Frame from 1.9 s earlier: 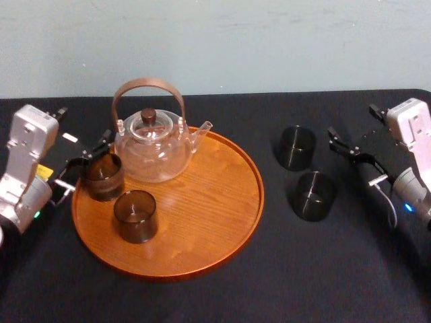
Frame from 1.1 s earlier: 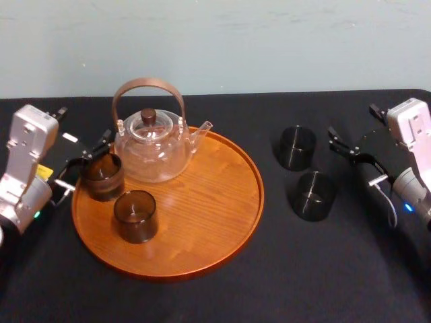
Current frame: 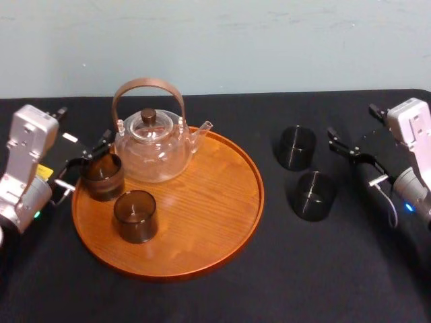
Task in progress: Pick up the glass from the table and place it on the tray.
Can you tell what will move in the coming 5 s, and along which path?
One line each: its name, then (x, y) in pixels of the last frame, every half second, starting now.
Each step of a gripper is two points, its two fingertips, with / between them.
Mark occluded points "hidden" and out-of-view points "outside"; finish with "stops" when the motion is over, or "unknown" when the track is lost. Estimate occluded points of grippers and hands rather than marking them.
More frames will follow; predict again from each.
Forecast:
robot's right gripper: (332, 128)/(370, 108) (332, 132)/(369, 111) (337, 155)/(372, 133) (341, 186)/(372, 161) (334, 202)/(362, 175) (326, 211)/(353, 186) (317, 211)/(343, 187) (309, 203)/(336, 181) (304, 198)/(330, 176) stops

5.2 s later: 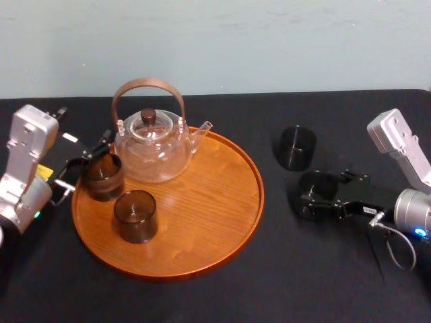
smoky glass cup: (316, 196) (308, 182) (272, 178) (237, 185) (219, 197) (212, 209) (205, 221) stops
robot's right gripper: (305, 197)/(329, 177) (298, 186)/(320, 163) (263, 181)/(283, 154) (228, 190)/(246, 160) (204, 206)/(219, 174) (198, 224)/(213, 191) (197, 228)/(213, 197) (198, 229)/(213, 198) (198, 232)/(215, 196) (203, 228)/(220, 193) (231, 230)/(246, 194)

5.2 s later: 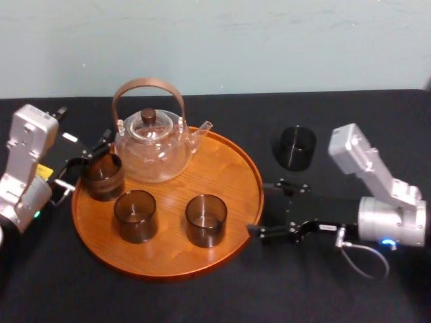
smoky glass cup: (296, 148) (296, 148) (296, 148) (296, 148) (296, 148) (296, 148) (296, 148) (297, 148) (297, 146) (298, 139) (285, 135)
robot's right gripper: (248, 225)/(264, 189) (282, 186)/(306, 159) (305, 165)/(335, 146) (306, 162)/(336, 146) (296, 155)/(325, 141) (288, 149)/(317, 135) (283, 148)/(312, 134) (284, 148)/(313, 134) (285, 147)/(311, 134) (285, 142)/(312, 128) (277, 130)/(303, 113)

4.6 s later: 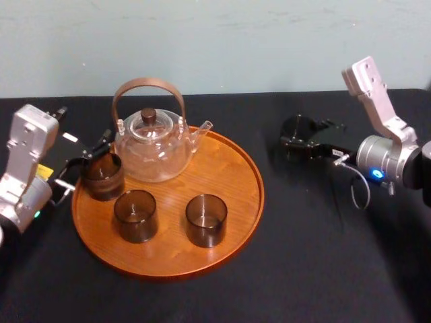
smoky glass cup: (298, 138) (281, 134) (255, 141) (232, 151) (226, 161) (226, 169) stops
robot's right gripper: (285, 139)/(311, 124) (273, 131)/(298, 114) (242, 147)/(263, 124) (220, 157)/(240, 132) (215, 166)/(235, 142) (216, 174)/(235, 151) (217, 177)/(236, 154) (216, 178)/(238, 152) (216, 178)/(238, 152) (229, 177)/(251, 150) (257, 170)/(278, 142)

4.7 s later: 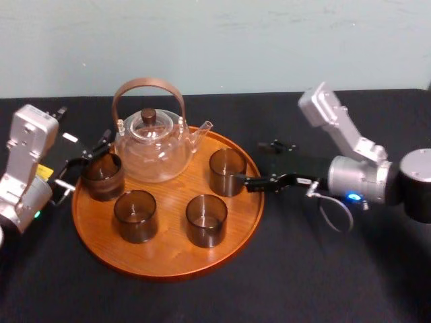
robot's right gripper: (239, 175)/(260, 148) (269, 163)/(292, 135) (302, 129)/(335, 110) (311, 145)/(346, 131) stops

